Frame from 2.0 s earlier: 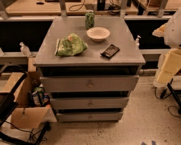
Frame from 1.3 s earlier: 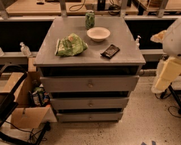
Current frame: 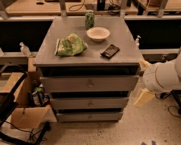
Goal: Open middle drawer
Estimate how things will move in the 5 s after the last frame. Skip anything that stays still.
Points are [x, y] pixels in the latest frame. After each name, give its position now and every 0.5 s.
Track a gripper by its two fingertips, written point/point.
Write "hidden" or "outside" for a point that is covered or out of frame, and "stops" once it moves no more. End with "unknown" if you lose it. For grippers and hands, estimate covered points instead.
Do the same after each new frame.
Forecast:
robot gripper: [139, 60]/[136, 106] [133, 71]/[129, 114] [131, 76]/[125, 116] [130, 79]/[122, 115] [132, 81]/[123, 115] [128, 83]/[122, 118] [123, 87]/[120, 121] [117, 92]/[117, 124] [114, 96]/[117, 126] [113, 97]/[116, 126] [112, 97]/[115, 125]

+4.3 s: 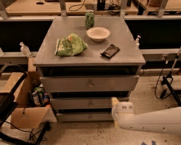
grey wooden drawer with knob: [90, 102] [90, 102] [90, 102] [90, 102] [90, 103] [90, 104] [90, 105] [90, 105] [90, 106] [90, 108] [90, 109]
robot gripper: [113, 98]/[117, 127] [112, 97]/[115, 125] [111, 96]/[114, 124] [110, 97]/[112, 121] [110, 99]/[112, 116] [111, 102]/[112, 110] [111, 103]/[112, 109] [111, 104]/[112, 110] [111, 105]/[112, 111] [111, 107]/[112, 115] [112, 109]/[113, 117]

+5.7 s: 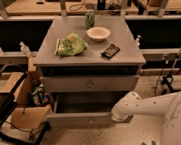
grey wooden drawer with knob: [90, 110] [90, 111] [90, 113] [90, 114] [90, 115] stops
robot gripper: [112, 111]/[113, 120] [113, 114]/[114, 122] [113, 117]/[114, 125] [113, 119]/[114, 127] [113, 120]/[114, 130] [113, 121]/[114, 132] [113, 122]/[114, 134] [112, 117]/[117, 142] [112, 113]/[119, 144] [114, 121]/[118, 143] [116, 124]/[119, 139]

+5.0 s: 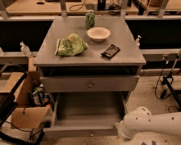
robot gripper: [116, 124]/[119, 139] [116, 125]/[119, 139] [117, 125]/[119, 139] [117, 125]/[119, 139] [117, 125]/[119, 139] [117, 125]/[119, 139] [117, 125]/[119, 139] [117, 125]/[120, 142] [117, 124]/[122, 144] stops

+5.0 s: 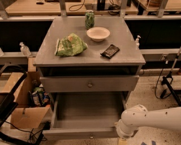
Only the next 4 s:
robot gripper: [115, 124]/[121, 144] [116, 125]/[119, 143] [116, 127]/[119, 142] [117, 127]/[119, 142] [117, 128]/[119, 141] [117, 128]/[119, 141] [117, 128]/[119, 141] [117, 128]/[119, 142] [117, 128]/[120, 143]

